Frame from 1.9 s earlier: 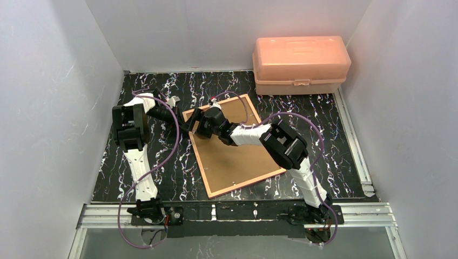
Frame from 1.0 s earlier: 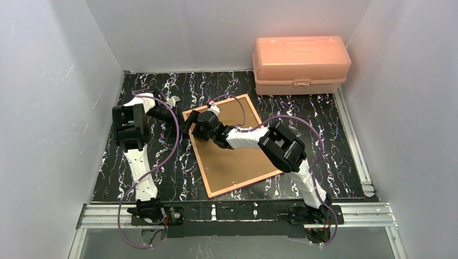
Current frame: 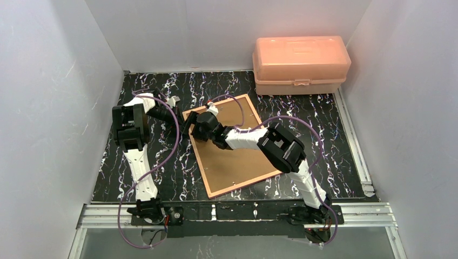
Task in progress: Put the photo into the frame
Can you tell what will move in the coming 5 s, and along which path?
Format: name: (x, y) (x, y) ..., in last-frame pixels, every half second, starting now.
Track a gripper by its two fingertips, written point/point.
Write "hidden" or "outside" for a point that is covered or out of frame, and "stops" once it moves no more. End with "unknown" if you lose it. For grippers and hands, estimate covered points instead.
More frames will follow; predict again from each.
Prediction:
pink picture frame with photo: (230, 142) (230, 142) (230, 142) (229, 142) (224, 140) (222, 137) (222, 137) (222, 138) (226, 144) (236, 152) (241, 154)
robot's left gripper: (188, 132)/(189, 132) (186, 134)/(187, 133) (188, 166)/(188, 167) (192, 171)/(192, 172) (196, 173)/(196, 174) (206, 162)/(207, 163) (172, 113)/(173, 113) (176, 117)/(177, 117) (178, 134)/(178, 134) (184, 154)/(184, 154) (184, 145)/(185, 145)
robot's right gripper: (180, 129)/(193, 134) (195, 122)/(211, 125) (246, 112)/(263, 116) (245, 115)/(261, 120) (221, 102)/(237, 106) (222, 103)/(238, 104) (247, 119)/(265, 122) (256, 148)/(272, 155) (260, 148)/(276, 157) (270, 132)/(285, 141) (250, 115)/(266, 121)

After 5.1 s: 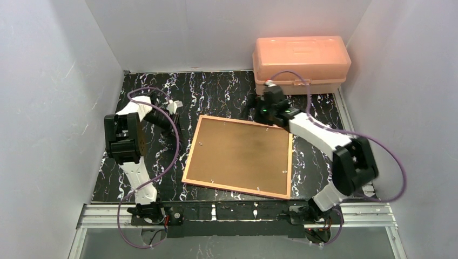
robot's right gripper: (241, 116)/(257, 121) (200, 135)/(215, 135) (193, 134)/(207, 136) (190, 137)/(203, 140) (188, 139)/(201, 142) stops

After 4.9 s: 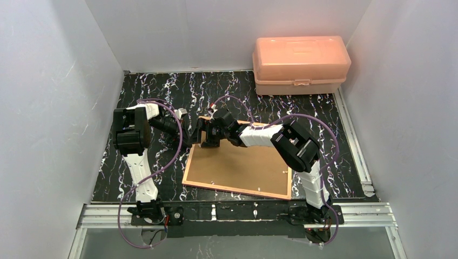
pink picture frame with photo: (241, 155) (241, 155) (241, 155) (241, 155) (241, 155) (241, 155) (241, 155) (241, 155) (241, 155) (240, 155) (236, 146)
robot's left gripper: (192, 146)/(192, 146) (192, 146)/(192, 146) (192, 146)/(192, 146) (192, 146)/(192, 146) (190, 145)/(191, 144) (180, 135)/(182, 135) (174, 135)/(176, 135) (172, 135)/(176, 136) (171, 136)/(178, 139) (175, 140)/(181, 153) (176, 146)/(179, 167)
robot's right gripper: (188, 142)/(201, 145) (186, 142)/(198, 145) (185, 142)/(198, 145) (183, 141)/(196, 145) (185, 145)/(200, 144) (212, 182)/(220, 168) (225, 197)/(231, 184) (228, 193)/(231, 185) (229, 194)/(232, 186) (223, 185)/(224, 182) (214, 160)/(216, 157)

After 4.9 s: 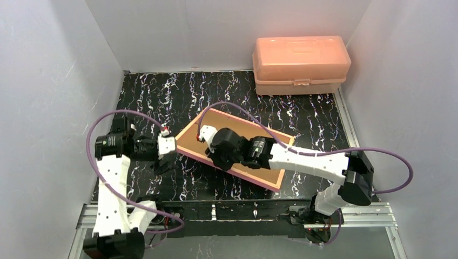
pink picture frame with photo: (237, 146) (230, 148) (230, 153) (230, 154) (230, 154) (230, 154) (227, 152) (224, 150) (221, 147) (212, 141) (210, 143)
robot's left gripper: (176, 145)/(179, 165) (178, 137)/(178, 156) (183, 146)/(181, 162) (182, 149)/(180, 168) (182, 151)/(181, 169) (183, 152)/(182, 171) (187, 161)/(183, 179) (189, 153)/(186, 168) (188, 152)/(187, 156) (184, 140)/(184, 144) (184, 144)/(183, 149)
robot's right gripper: (215, 164)/(217, 161) (203, 152)/(205, 149) (203, 156)/(206, 152) (215, 196)/(220, 186) (212, 194)/(216, 187) (214, 190)/(215, 188) (211, 180)/(212, 177) (208, 179)/(210, 177) (203, 175)/(210, 166) (203, 172)/(213, 151) (209, 162)/(215, 143)

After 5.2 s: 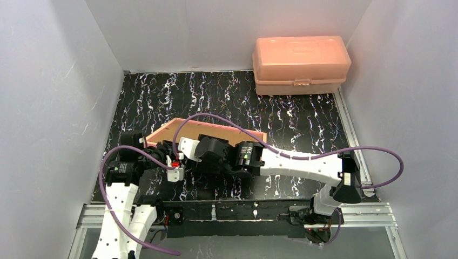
pink picture frame with photo: (209, 144) (209, 142) (210, 139) (205, 127) (210, 114) (225, 100) (223, 107) (219, 133) (224, 140) (226, 145) (226, 147)
robot's left gripper: (183, 144)/(183, 149) (183, 144)/(183, 148) (182, 123)/(185, 146) (158, 89)/(175, 109) (142, 91)/(162, 100) (147, 100)/(165, 108) (149, 102)/(166, 110) (150, 117)/(166, 123) (152, 130)/(166, 134) stops
robot's right gripper: (209, 160)/(213, 144) (209, 155)/(211, 148) (212, 150)/(214, 143) (207, 132)/(210, 127) (201, 110)/(205, 107) (218, 80)/(223, 80) (231, 89)/(235, 90) (241, 121)/(245, 122) (249, 134)/(253, 136) (255, 149)/(265, 152) (257, 131)/(273, 134)

